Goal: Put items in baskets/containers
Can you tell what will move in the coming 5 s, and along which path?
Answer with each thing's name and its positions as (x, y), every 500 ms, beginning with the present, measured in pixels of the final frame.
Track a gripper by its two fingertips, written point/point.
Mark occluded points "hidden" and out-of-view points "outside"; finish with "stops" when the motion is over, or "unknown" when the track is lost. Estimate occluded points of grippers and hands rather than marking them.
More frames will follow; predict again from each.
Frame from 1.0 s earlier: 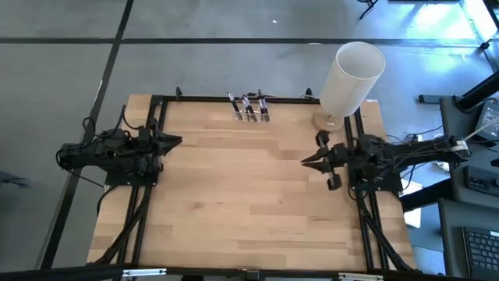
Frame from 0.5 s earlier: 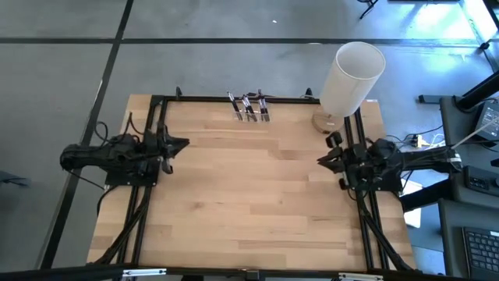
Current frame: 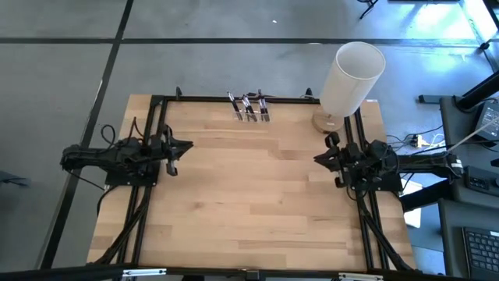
robot's left gripper: (193, 143)/(193, 144) (195, 148)/(196, 149) (198, 156)/(198, 157) stops
robot's right gripper: (312, 161)/(312, 159) (312, 163)/(312, 161) (310, 160)/(310, 158) (309, 168)/(309, 166) (308, 173)/(307, 171) stops

